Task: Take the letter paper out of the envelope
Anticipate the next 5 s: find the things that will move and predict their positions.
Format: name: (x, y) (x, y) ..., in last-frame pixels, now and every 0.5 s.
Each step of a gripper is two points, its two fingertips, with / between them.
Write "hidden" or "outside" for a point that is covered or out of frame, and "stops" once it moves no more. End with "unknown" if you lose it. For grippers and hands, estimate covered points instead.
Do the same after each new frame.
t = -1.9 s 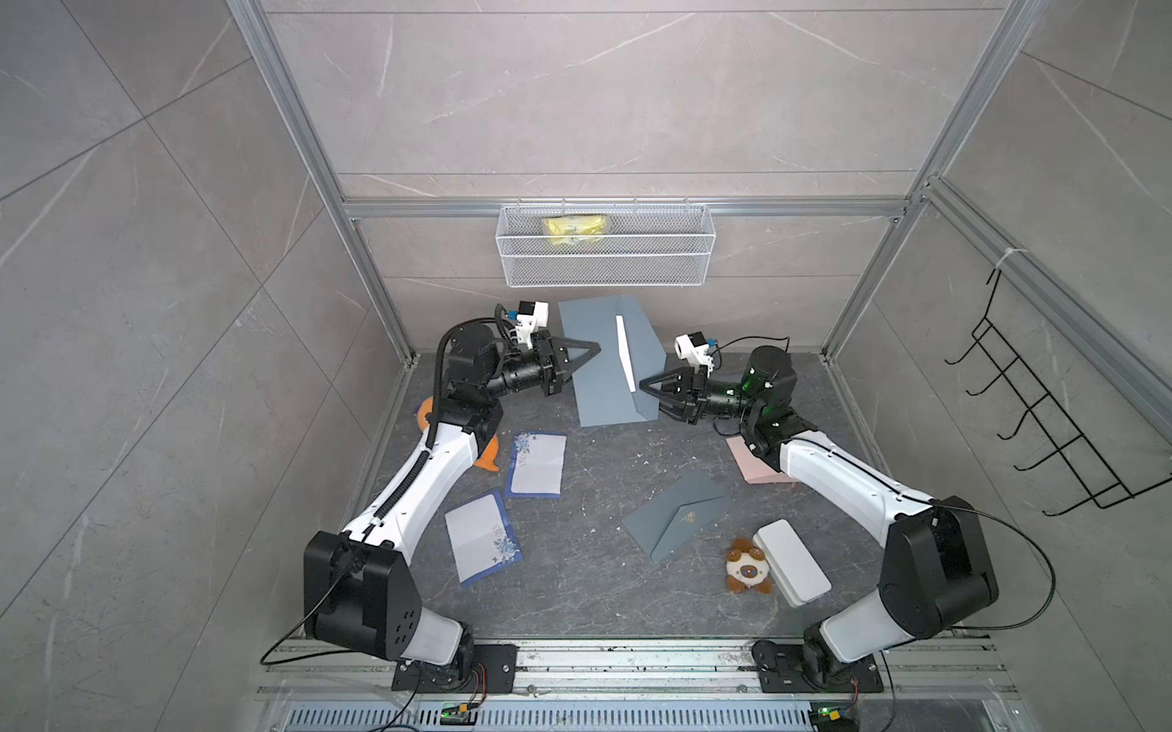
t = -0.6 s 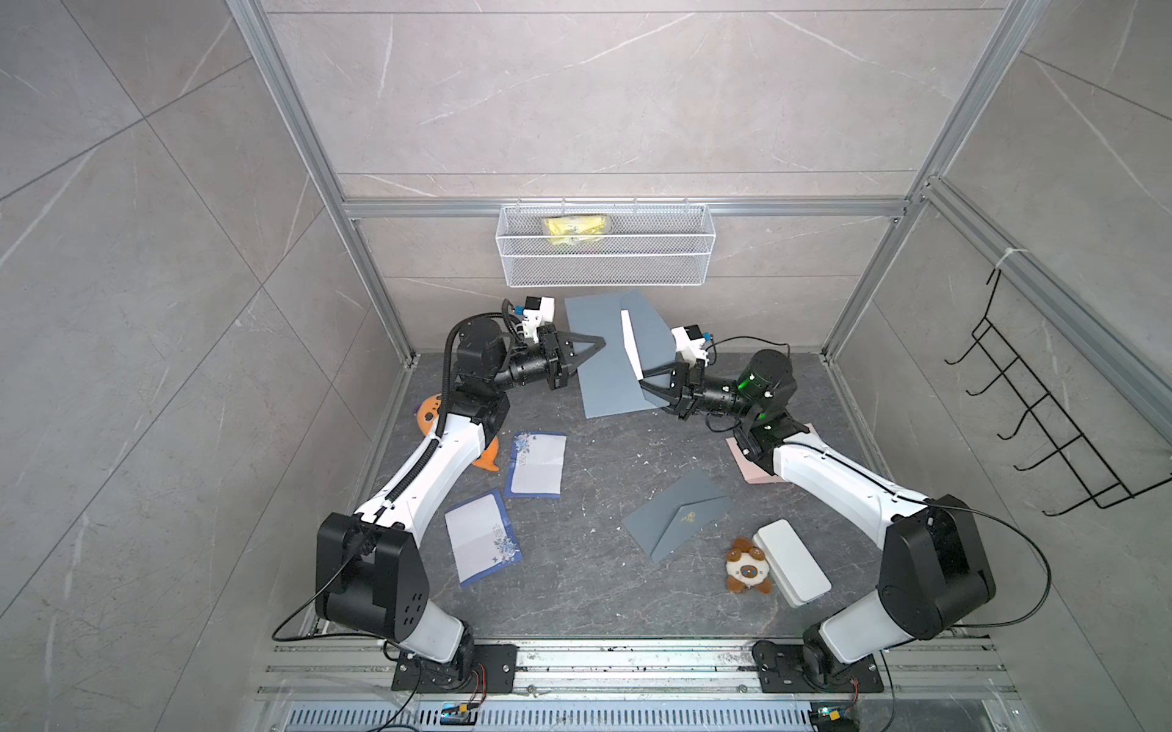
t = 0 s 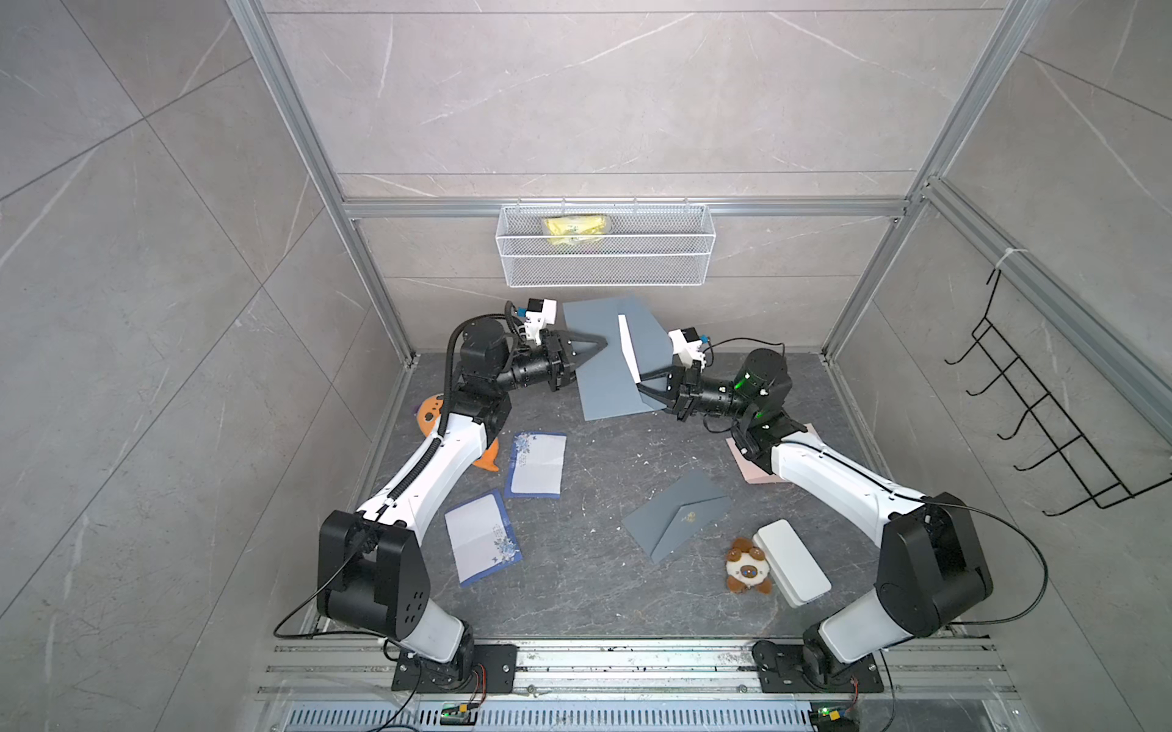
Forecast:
grey envelope: (617, 359) (670, 361) (694, 368) (685, 370) (676, 370) (668, 368) (667, 370) (667, 370) (668, 371) (673, 378) (677, 384)
cream letter paper: (610, 355) (661, 359) (687, 366) (678, 368) (670, 368) (663, 368) (661, 368) (661, 368) (663, 368) (666, 362) (661, 339)
robot's left gripper: (605, 350)/(607, 342) (581, 369)/(597, 344) (636, 352)/(653, 334) (672, 366)/(694, 354) (668, 382)/(690, 373) (664, 387)/(682, 381) (665, 387)/(675, 384) (669, 385)/(671, 385) (668, 384)/(670, 383) (675, 378)/(676, 378) (679, 352)/(680, 351)
robot's right gripper: (630, 382)/(630, 383) (673, 386)/(675, 387) (701, 397)/(702, 397) (690, 399)/(692, 399) (680, 400)/(681, 399) (673, 397)/(675, 397) (671, 400)/(673, 399) (671, 400)/(672, 400) (672, 400)/(674, 400) (673, 407)/(675, 406) (682, 410)/(683, 410)

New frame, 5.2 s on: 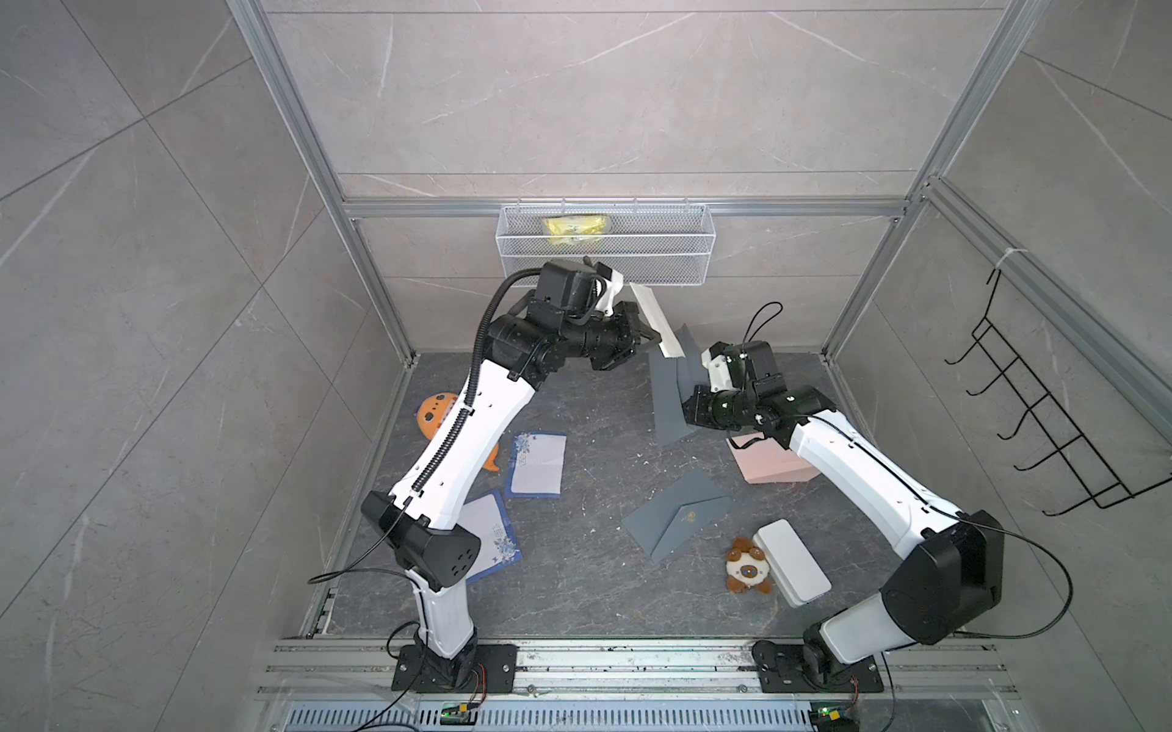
grey envelope: (678, 386) (660, 390) (651, 395) (651, 399) stops
cream letter paper: (654, 322) (605, 368) (595, 402) (596, 404) (600, 402) (613, 388) (636, 363) (650, 366) (652, 366) stops
robot's left gripper: (657, 338)/(659, 338) (610, 402)/(612, 401) (599, 420)/(601, 419) (603, 416)/(604, 415) (604, 413)/(606, 412) (618, 396)/(619, 395) (642, 372)/(643, 371) (653, 376)/(655, 375) stops
robot's right gripper: (682, 408)/(684, 409) (654, 410)/(655, 411) (652, 408)/(653, 409) (659, 414)/(665, 419) (672, 412)/(683, 418) (699, 374)/(711, 389) (691, 394)/(694, 420) (683, 379)/(683, 405) (680, 369)/(678, 393) (681, 363)/(678, 387) (682, 359)/(678, 382)

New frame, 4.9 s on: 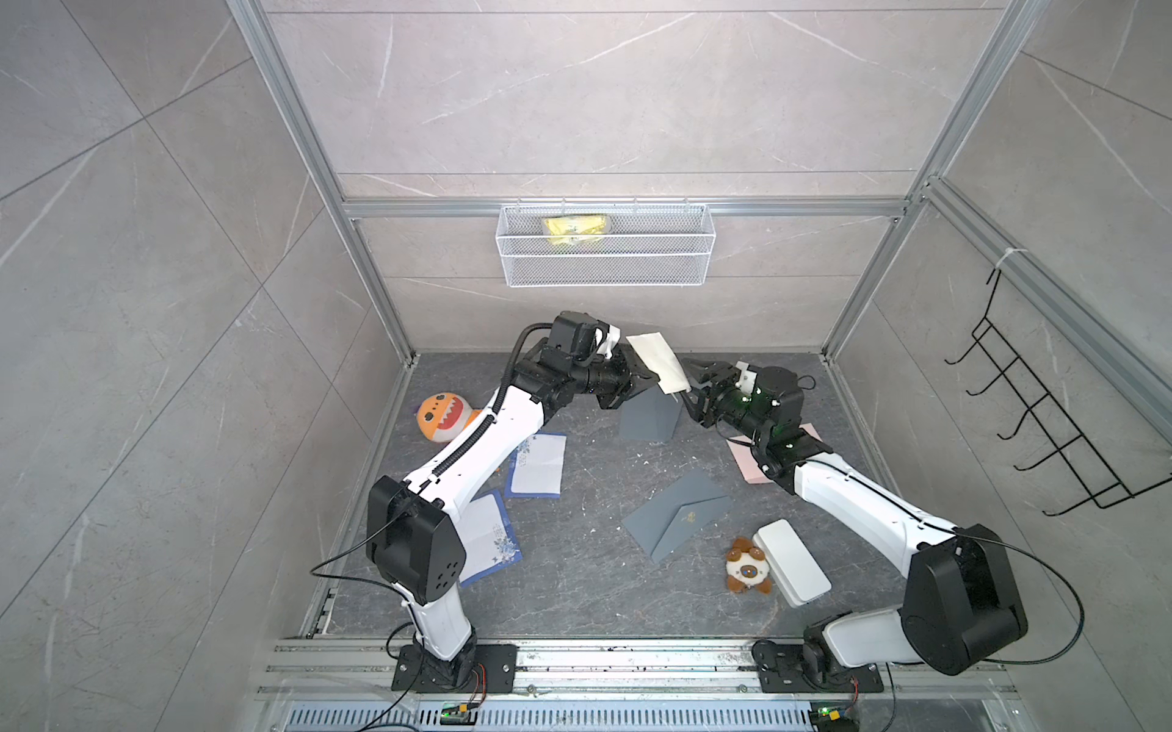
cream letter paper: (657, 362) (661, 362) (663, 362) (662, 358) (667, 368) (670, 374) (673, 350) (650, 383) (636, 387) (629, 390) (626, 396)
robot's left gripper: (658, 379)/(659, 378) (659, 383)/(660, 382) (661, 383)/(662, 382) (662, 385)/(663, 384) (662, 385)/(663, 384) (636, 379)/(657, 358) (615, 361)/(636, 353) (614, 386)/(633, 383) (618, 390)/(629, 388) stops
robot's right gripper: (682, 360)/(678, 383) (682, 353)/(677, 377) (674, 350)/(668, 373) (665, 349)/(661, 365) (661, 368)/(660, 374) (677, 359)/(677, 360) (672, 368)/(673, 369) (652, 389)/(652, 390) (640, 381)/(640, 382) stops

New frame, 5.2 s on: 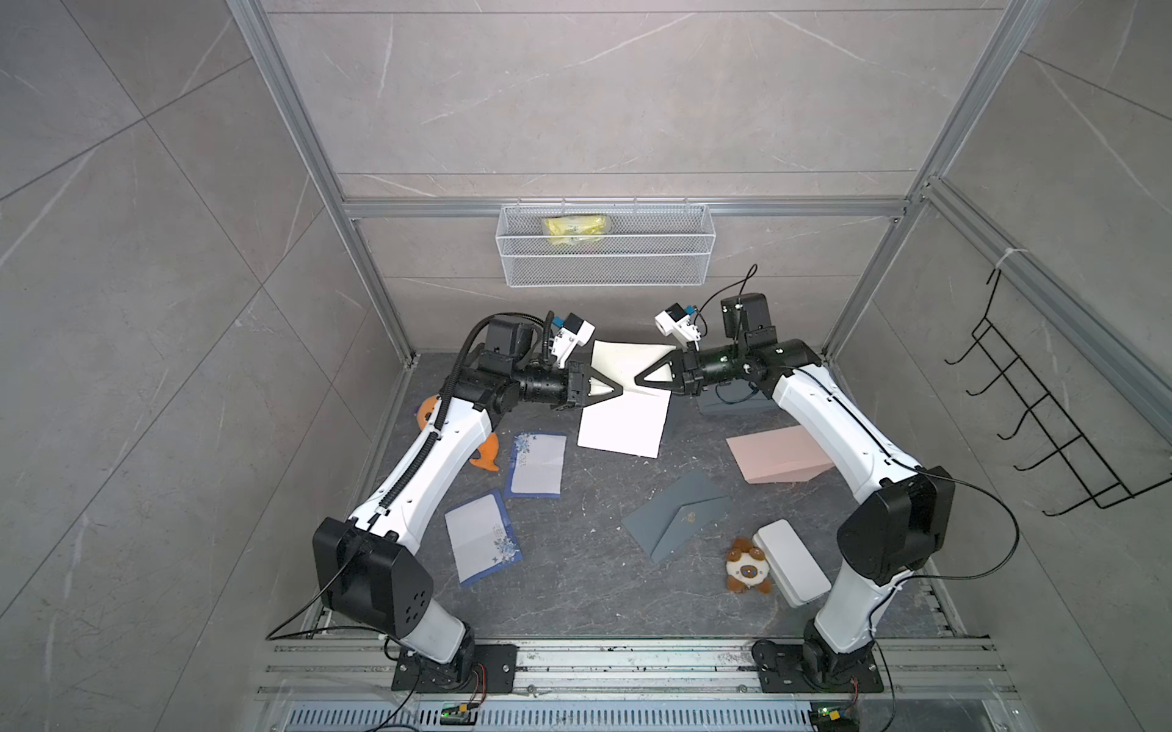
cream letter paper: (626, 399) (617, 399) (605, 420) (591, 465) (603, 466) (603, 476) stops
robot's left gripper: (617, 393)/(622, 391) (619, 393)/(620, 393) (594, 409)/(595, 409) (599, 460)/(600, 461) (611, 468)/(612, 469) (617, 479)/(618, 480) (617, 480)/(619, 481) (609, 475)/(621, 482) (603, 470)/(625, 483) (611, 474)/(637, 486) (613, 473)/(640, 482)
robot's right gripper: (636, 382)/(636, 382) (636, 381)/(637, 384) (705, 371)/(722, 376) (709, 402)/(729, 406) (711, 410)/(731, 413) (708, 414)/(726, 419) (708, 418)/(725, 423) (710, 426)/(727, 433) (715, 433)/(732, 441) (716, 432)/(734, 441) (717, 443)/(735, 453)

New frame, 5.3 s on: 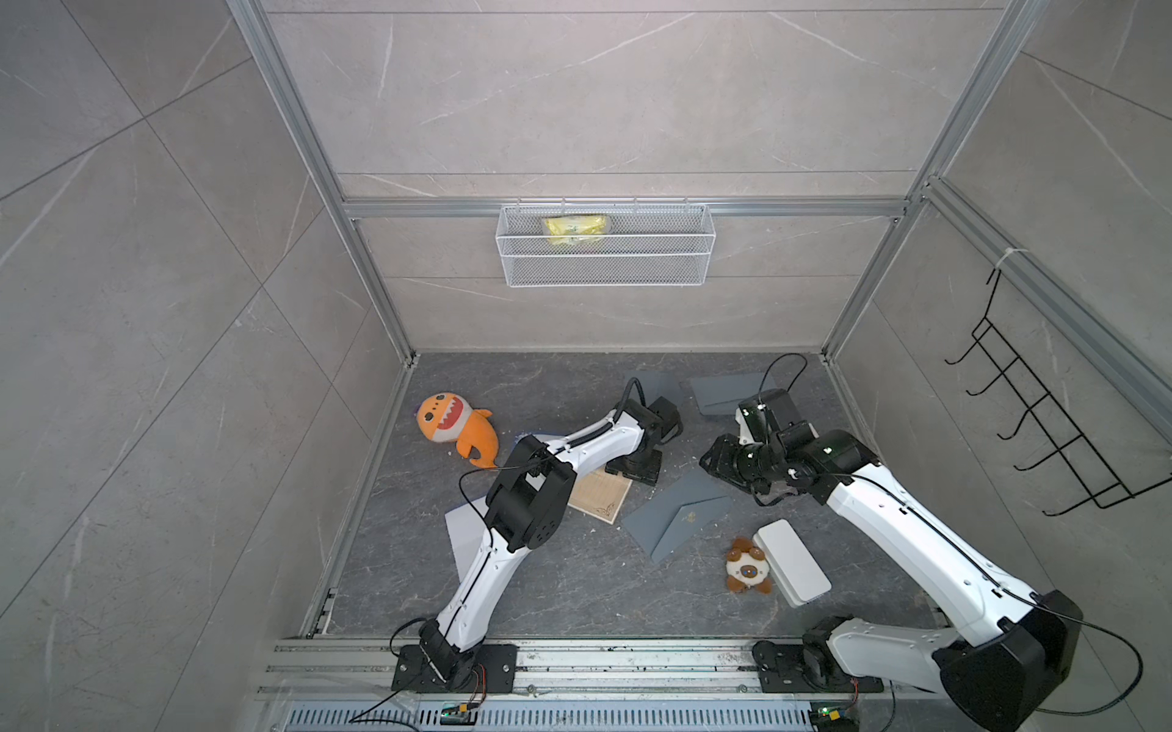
grey envelope with gold seal: (678, 514) (678, 514) (678, 514) (678, 514) (679, 519) (684, 521) (677, 486) (692, 418) (663, 398) (649, 378) (645, 365)
white letter paper: hidden hidden hidden hidden hidden hidden hidden hidden (645, 393) (640, 381) (636, 369)
robot's left gripper: (617, 471)/(644, 479) (615, 450)/(646, 450) (598, 479)/(621, 467) (582, 505)/(604, 490) (584, 506)/(605, 492) (585, 509)/(604, 495) (591, 494)/(613, 478) (618, 445)/(642, 425) (634, 410)/(649, 389) (635, 381)/(639, 369) (636, 368)/(636, 367)
robot's right gripper: (701, 461)/(722, 471) (681, 494)/(709, 512) (668, 495)/(695, 510) (665, 509)/(688, 518) (682, 528)/(702, 536) (696, 535)/(698, 536) (699, 485)/(701, 486) (716, 422)/(718, 422) (694, 400)/(695, 400) (680, 381)/(681, 382) (680, 367)/(680, 368)

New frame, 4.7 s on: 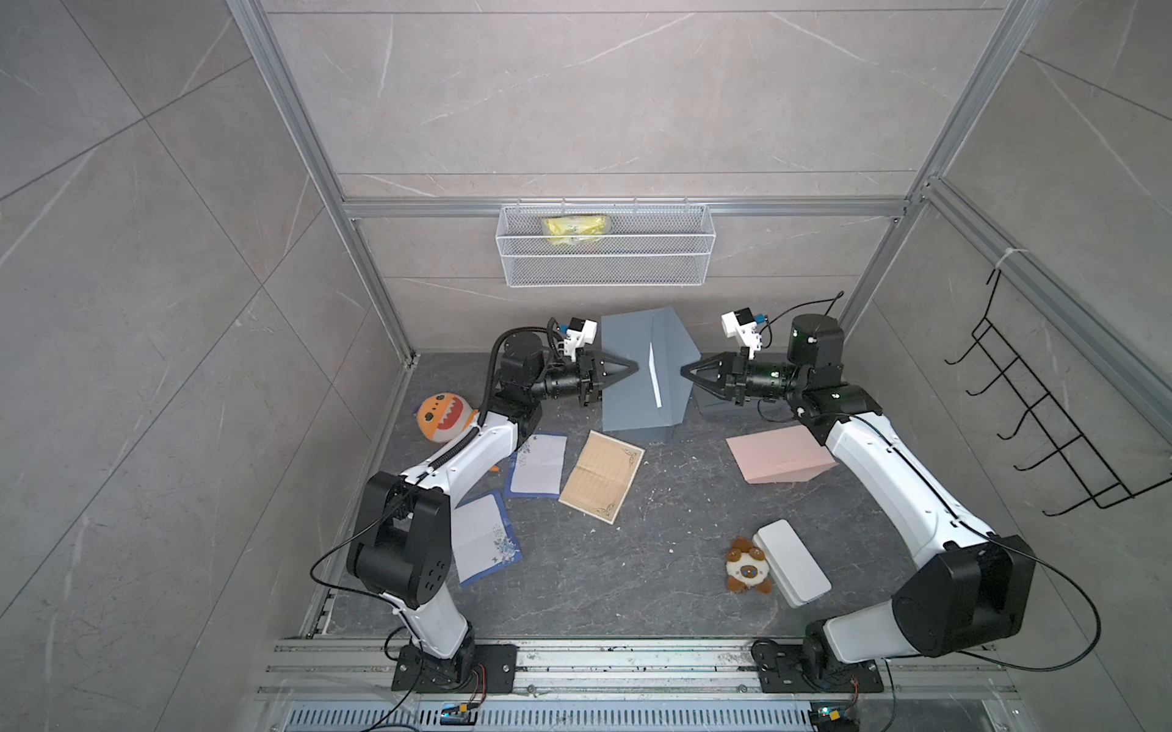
grey envelope with gold seal: (646, 370) (645, 362) (646, 357) (639, 348) (644, 348) (646, 348) (649, 350) (655, 361) (677, 366) stops
white letter paper: (637, 373) (635, 366) (637, 359) (637, 350) (637, 351) (637, 352) (637, 355) (642, 365) (664, 371) stops
robot's left gripper: (635, 374)/(637, 367) (636, 366)/(636, 365) (637, 356)/(637, 354) (640, 345)/(640, 344) (640, 347)/(640, 345) (640, 348)/(640, 347) (640, 350)/(640, 349) (623, 378)/(634, 357) (607, 377)/(625, 360) (635, 373)/(652, 362) (653, 388)/(671, 377)
robot's right gripper: (682, 371)/(682, 372) (681, 363)/(681, 365) (684, 365)/(684, 372) (674, 373)/(673, 381) (664, 371)/(662, 379) (656, 373)/(654, 380) (656, 373)/(655, 374) (658, 384)/(658, 385) (680, 391)/(681, 391) (682, 397)/(684, 396) (672, 401)/(674, 401)

